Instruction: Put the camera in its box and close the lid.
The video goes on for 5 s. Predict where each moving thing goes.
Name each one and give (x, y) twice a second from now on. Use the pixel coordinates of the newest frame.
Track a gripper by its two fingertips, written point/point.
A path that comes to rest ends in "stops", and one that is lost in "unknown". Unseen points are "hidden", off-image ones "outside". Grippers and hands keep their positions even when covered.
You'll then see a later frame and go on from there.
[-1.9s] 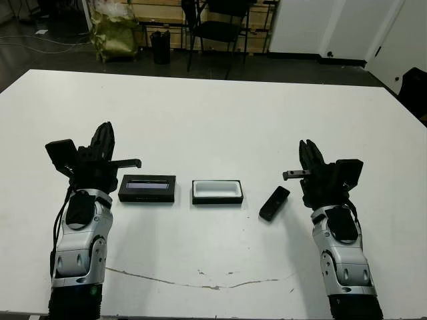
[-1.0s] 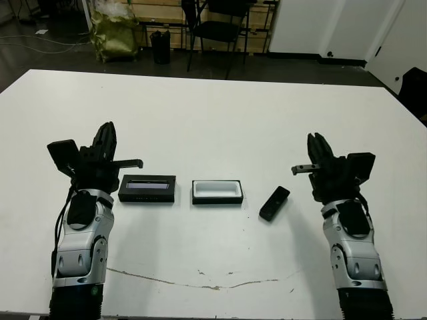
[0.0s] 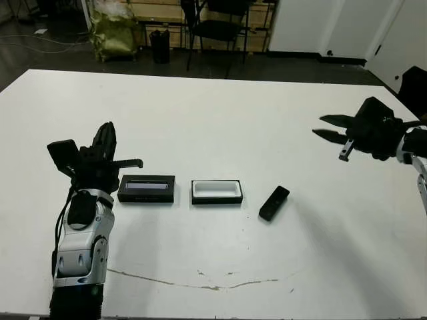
right gripper: (320, 118)/(312, 130) (288, 134)/(284, 144) (256, 151)/(256, 157) (255, 163)/(256, 169) (257, 168)/(259, 173) (268, 177)/(270, 183) (273, 181)/(275, 187) (274, 180)/(276, 186) (277, 180)/(279, 186) (277, 182)/(278, 187) (276, 175)/(278, 181)

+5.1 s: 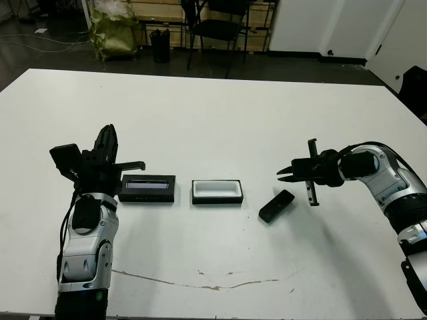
small black camera: (276, 206) (276, 206) (277, 207) (279, 209) (282, 212) (284, 214) (285, 217) (285, 220) stops
right gripper: (276, 173)/(278, 179) (274, 176)/(276, 182) (275, 180)/(276, 186) (276, 186)/(278, 192) (282, 192)/(284, 198) (288, 196)/(290, 202) (296, 201)/(297, 207) (299, 209)/(300, 215) (304, 211)/(306, 217) (344, 128)/(340, 133) (324, 153)/(318, 167)

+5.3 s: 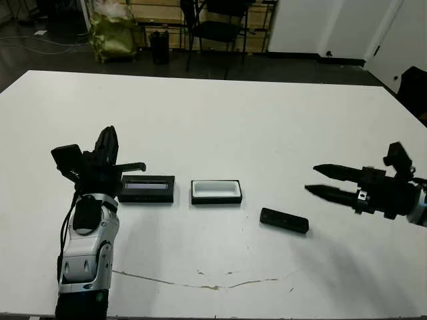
small black camera: (285, 221) (285, 221) (285, 221) (285, 221) (285, 221) (285, 221) (283, 217) (284, 210) (281, 193) (271, 166) (246, 157)
right gripper: (313, 167)/(305, 187) (308, 173)/(293, 208) (301, 193)/(295, 209) (298, 203)/(296, 212) (296, 203)/(292, 220) (293, 202)/(288, 229) (289, 205)/(286, 227) (287, 205)/(285, 220) (284, 189)/(282, 203) (273, 162)/(272, 176) (249, 150)/(248, 166)

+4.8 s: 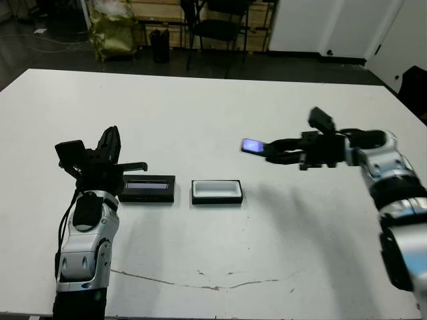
small black camera: (265, 150) (234, 165) (228, 179) (226, 180) (224, 182) (222, 183) (220, 185) (217, 186) stops
right gripper: (266, 145)/(266, 159) (237, 158)/(238, 174) (230, 170)/(234, 187) (228, 171)/(232, 188) (226, 173)/(230, 190) (224, 174)/(228, 191) (222, 176)/(226, 192) (219, 177)/(223, 193) (216, 178)/(220, 195) (207, 180)/(216, 206) (205, 155)/(216, 197)

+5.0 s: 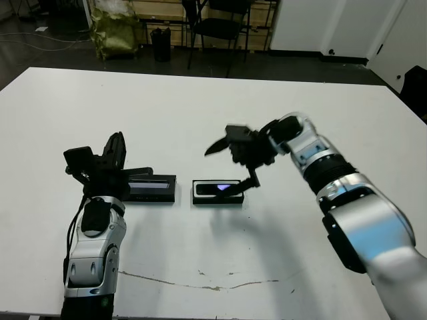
left gripper: (121, 132)/(116, 133) (112, 127)/(108, 128) (104, 122)/(99, 123) (101, 120)/(96, 123) (120, 125)/(116, 146) (139, 131)/(136, 169) (141, 146)/(133, 191) (136, 157)/(128, 198) (138, 160)/(133, 199) (140, 163)/(136, 200) (141, 168)/(136, 205)
right gripper: (205, 155)/(216, 197) (250, 138)/(255, 166) (294, 122)/(293, 135) (331, 109)/(325, 111) (335, 114)/(329, 114) (340, 118)/(333, 118) (342, 117)/(335, 118) (340, 120)/(334, 121) (341, 122)/(334, 123) stops

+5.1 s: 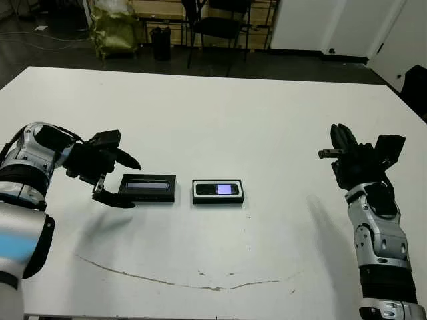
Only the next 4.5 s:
black box lid: (147, 189) (147, 189) (149, 187) (155, 178) (161, 144) (170, 111) (189, 133) (199, 154) (209, 163) (216, 165)
left gripper: (141, 169)/(135, 205) (139, 169)/(138, 205) (137, 172)/(138, 202) (135, 173)/(140, 193) (139, 147)/(149, 163) (145, 117)/(161, 136) (163, 130)/(174, 154) (175, 146)/(180, 169) (185, 156)/(189, 178) (192, 157)/(197, 179)
right gripper: (340, 124)/(333, 125) (339, 123)/(333, 124) (338, 126)/(332, 126) (337, 130)/(331, 131) (336, 124)/(329, 125) (330, 129)/(323, 129) (323, 139)/(316, 139) (319, 144)/(313, 144) stops

